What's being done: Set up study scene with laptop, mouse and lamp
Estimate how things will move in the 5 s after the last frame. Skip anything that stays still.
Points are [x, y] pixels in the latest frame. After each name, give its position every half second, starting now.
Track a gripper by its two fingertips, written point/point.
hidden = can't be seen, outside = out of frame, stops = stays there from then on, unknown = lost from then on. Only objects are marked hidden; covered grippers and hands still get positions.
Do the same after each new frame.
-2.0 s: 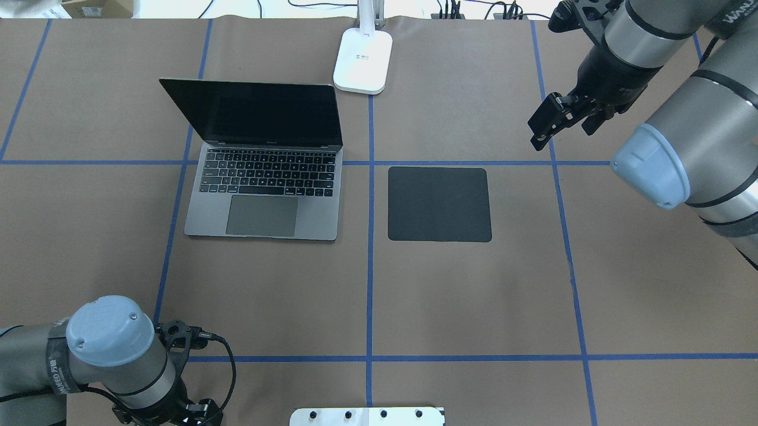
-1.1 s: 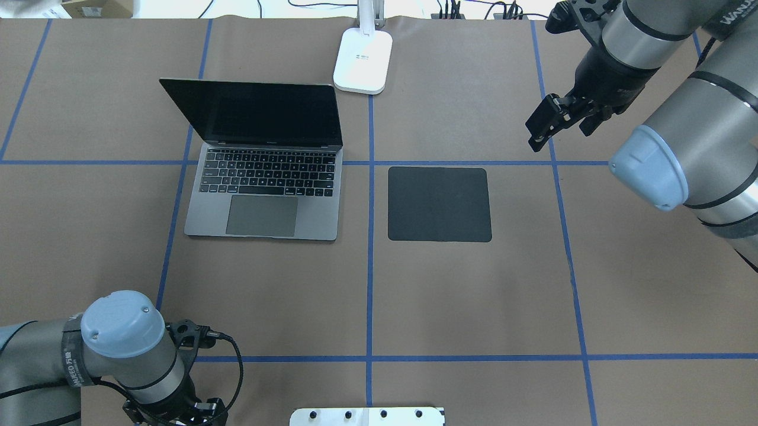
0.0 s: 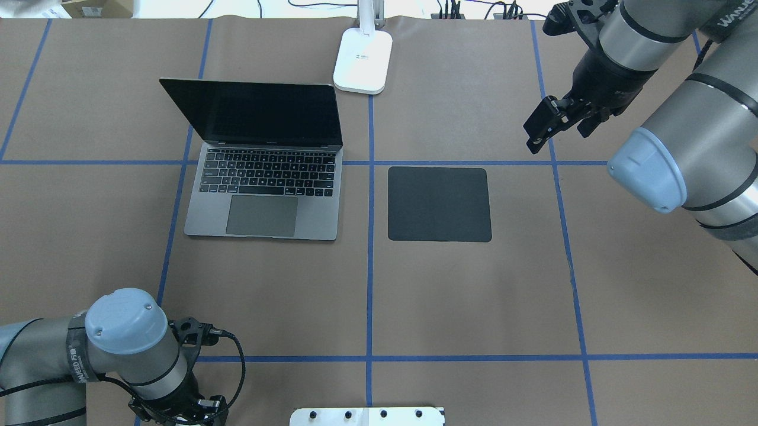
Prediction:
white computer mouse: hidden hidden hidden hidden hidden [195, 420] [196, 370] [204, 314] [245, 269] [303, 233] [368, 211]
robot's left gripper: outside outside outside outside outside [184, 413]/[216, 415] [180, 362]/[213, 361] [188, 298]/[219, 297] [236, 248]/[266, 247] [291, 219]/[321, 216] [358, 200]/[389, 195]
robot's right gripper: [533, 149]/[579, 135] [533, 150]/[579, 135] [533, 150]/[579, 135] [535, 149]/[581, 134] [535, 150]/[581, 134] [538, 150]/[584, 134] [546, 150]/[593, 134] [566, 147]/[614, 134] [600, 138]/[649, 130] [651, 137]/[703, 132] [686, 136]/[740, 134]

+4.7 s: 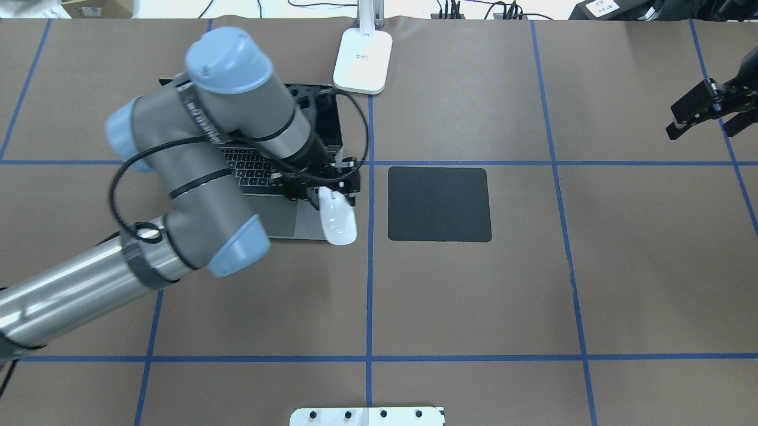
white computer mouse: [336, 217] [397, 206] [425, 202] [426, 201] [421, 200] [416, 199] [412, 199] stops
robot's left gripper: [321, 207]/[351, 204] [385, 197]/[415, 192] [410, 196]/[439, 191] [411, 194]/[440, 190] [401, 190]/[430, 188] [398, 191]/[426, 189] [398, 191]/[426, 189] [395, 191]/[427, 188] [370, 198]/[415, 194] [309, 202]/[357, 204] [219, 173]/[267, 180]
robot's right gripper: [671, 136]/[724, 133] [693, 136]/[747, 135] [704, 135]/outside [710, 135]/outside [711, 134]/outside [711, 132]/outside [712, 131]/outside [731, 118]/outside outside outside outside

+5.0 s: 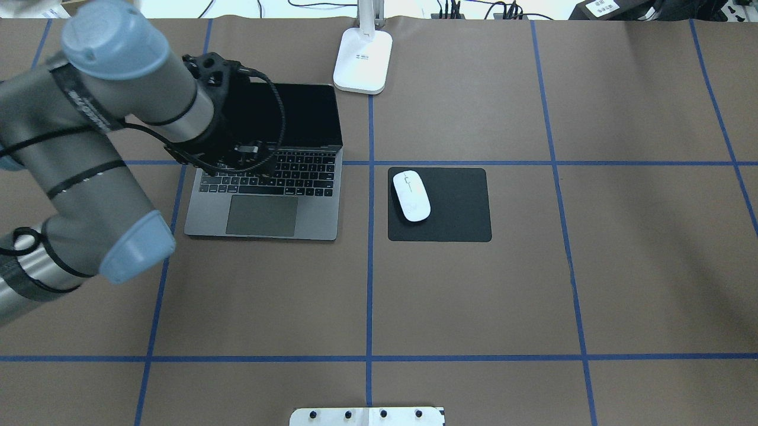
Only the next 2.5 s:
robot's left gripper: [218, 172]/[266, 180] [56, 130]/[98, 144] outside outside outside outside

